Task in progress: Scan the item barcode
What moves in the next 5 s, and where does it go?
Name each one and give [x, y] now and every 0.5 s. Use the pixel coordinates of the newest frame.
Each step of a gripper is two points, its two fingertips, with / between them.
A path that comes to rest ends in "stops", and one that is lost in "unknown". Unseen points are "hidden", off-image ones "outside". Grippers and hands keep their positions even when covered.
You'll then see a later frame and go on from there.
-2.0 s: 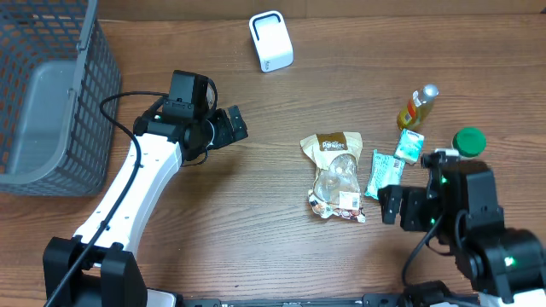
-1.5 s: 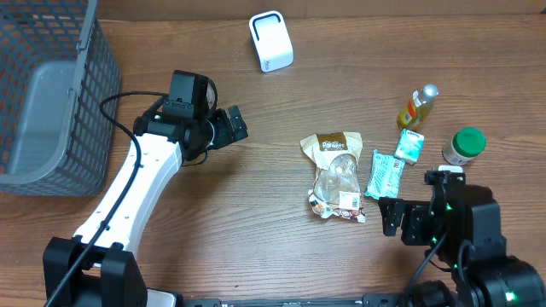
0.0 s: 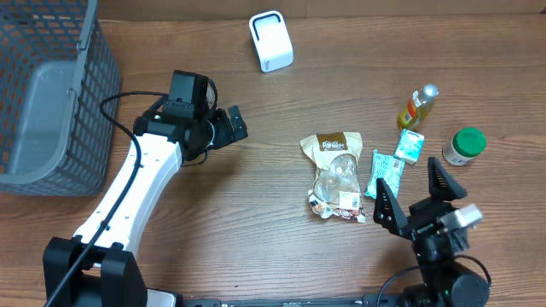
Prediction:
robot's left gripper: [207, 144]/[243, 128] [207, 144]/[243, 128] [207, 144]/[243, 128] [207, 144]/[243, 128] [207, 144]/[243, 128] [207, 144]/[243, 128] [207, 144]/[243, 128] [207, 144]/[243, 128] [207, 144]/[243, 128] [207, 144]/[243, 128] [200, 152]/[238, 138]
robot's right gripper: [383, 177]/[427, 158] [366, 179]/[405, 168] [366, 180]/[405, 170] [369, 178]/[408, 169] [377, 173]/[417, 165] [373, 177]/[413, 170] stops

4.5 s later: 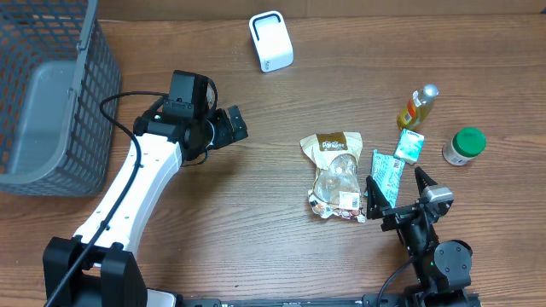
robot's left gripper: [207, 144]/[243, 128] [200, 152]/[238, 138] [192, 171]/[230, 161] [188, 205]/[226, 197] [190, 185]/[229, 184] [195, 179]/[232, 186] [195, 178]/[233, 187] [192, 186]/[230, 196] [190, 189]/[229, 200] [186, 191]/[225, 201] [178, 182]/[220, 192]

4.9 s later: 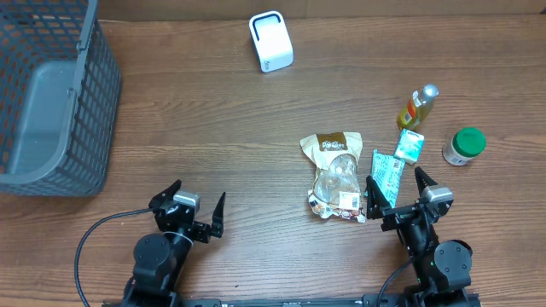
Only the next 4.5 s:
robot's left gripper: [180, 183]/[222, 193] [170, 177]/[215, 187] [162, 177]/[207, 185] stops

